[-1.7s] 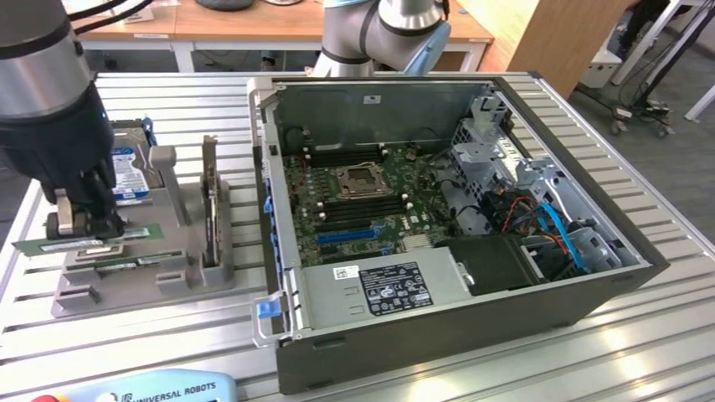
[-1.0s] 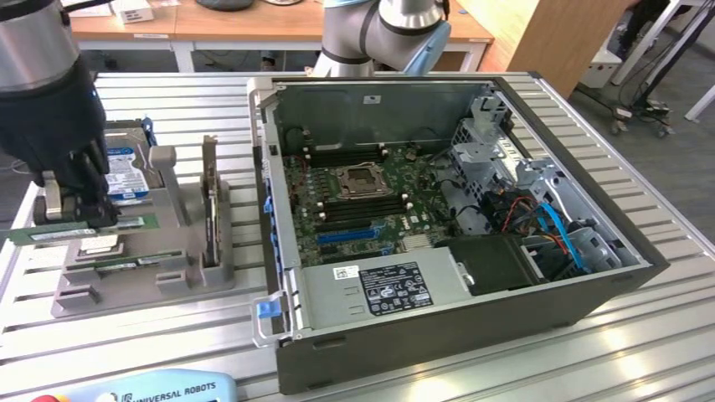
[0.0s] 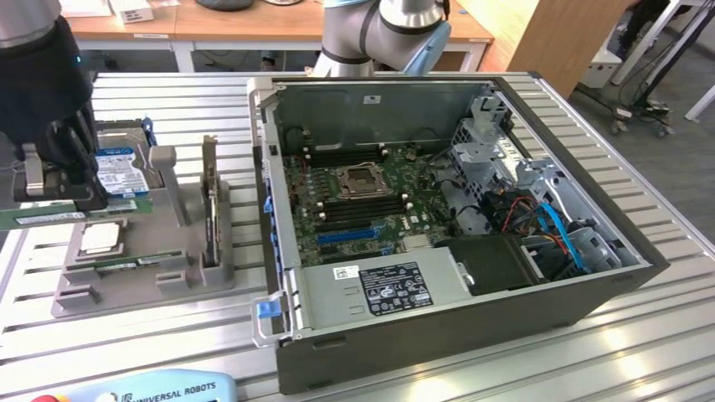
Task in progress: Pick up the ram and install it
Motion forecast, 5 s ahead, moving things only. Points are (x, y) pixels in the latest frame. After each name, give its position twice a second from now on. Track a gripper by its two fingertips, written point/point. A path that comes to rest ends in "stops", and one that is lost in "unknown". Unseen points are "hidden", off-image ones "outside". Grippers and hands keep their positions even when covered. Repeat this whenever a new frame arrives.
green RAM stick: (73, 211) (68, 204) (63, 196) (59, 186) (57, 182) (55, 178) (64, 176) (82, 174) (99, 172) (117, 171) (135, 169)
gripper: (96, 205)/(96, 207) (91, 198)/(91, 199) (86, 189)/(86, 190) (81, 179)/(81, 181) (75, 170)/(75, 171) (74, 167)/(73, 168) (76, 166)/(76, 168) (93, 165)/(92, 166) (114, 164)/(114, 165) (135, 162)/(134, 164) (157, 161)/(157, 162)

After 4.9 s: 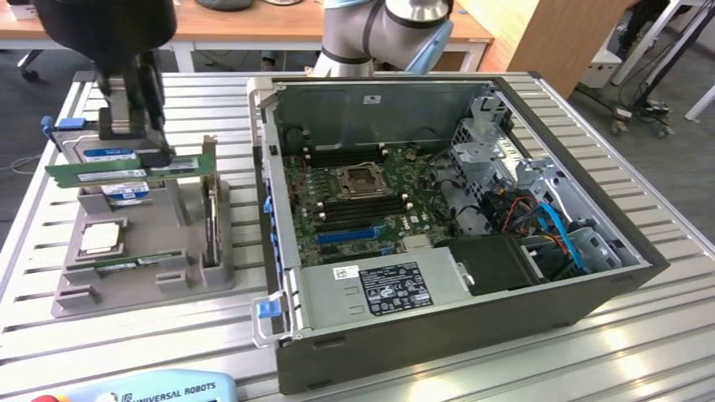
green RAM stick: (131, 170) (153, 168) (176, 166) (198, 165) (221, 163) (245, 162) (269, 159) (292, 157) (314, 156) (335, 154) (355, 152)
gripper: (152, 161)/(152, 162) (175, 160)/(175, 161) (198, 158)/(198, 159) (220, 157)/(220, 158) (240, 155)/(240, 156) (263, 153)/(263, 154) (286, 152)/(286, 153) (308, 150)/(309, 151) (330, 148)/(330, 149) (351, 147)/(351, 148) (371, 145)/(371, 146)

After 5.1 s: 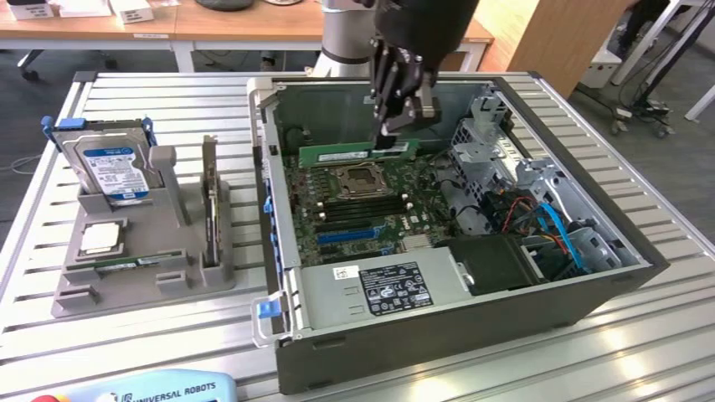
green RAM stick: (359, 152) (378, 150) (390, 149) (391, 146) (390, 142) (385, 133) (382, 126) (380, 120) (382, 119) stops
gripper: (375, 145)/(375, 146) (395, 144)/(395, 145) (413, 143)/(413, 143) (414, 142)/(414, 143) (411, 137)/(412, 138) (407, 129)/(407, 130) (402, 121)/(403, 122) (399, 114)/(399, 114) (397, 110)/(397, 111) (400, 110)/(401, 111) (408, 110)/(408, 110)

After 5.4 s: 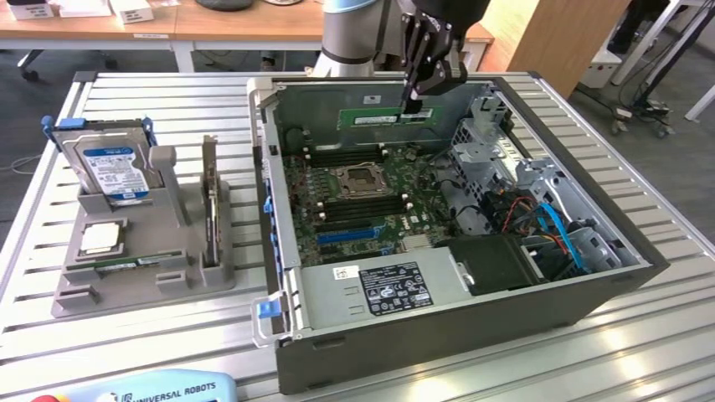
green RAM stick: (389, 116) (388, 118) (388, 121) (388, 123) (388, 125) (386, 131) (384, 136) (383, 141) (382, 145) (382, 148) (381, 151)
gripper: (408, 110)/(408, 110) (408, 110)/(408, 110) (408, 110)/(408, 110) (407, 112)/(408, 113) (406, 115)/(407, 116) (403, 126)/(404, 127) (402, 131)/(402, 131) (401, 134)/(401, 135) (400, 138)/(400, 138) (399, 141)/(399, 142) (398, 144)/(398, 145)

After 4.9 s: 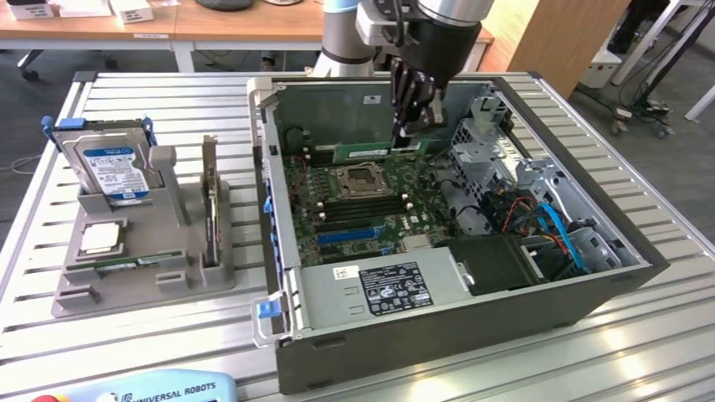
green RAM stick: (381, 151) (380, 153) (380, 155) (379, 157) (379, 159) (379, 161) (378, 163) (378, 165) (377, 167) stops
gripper: (398, 143)/(398, 144) (397, 146)/(398, 146) (397, 148)/(397, 149) (396, 150)/(396, 151) (395, 153)/(396, 154) (395, 155)/(395, 156) (394, 157)/(395, 158) (394, 159)/(394, 160) (393, 161)/(393, 162) stops

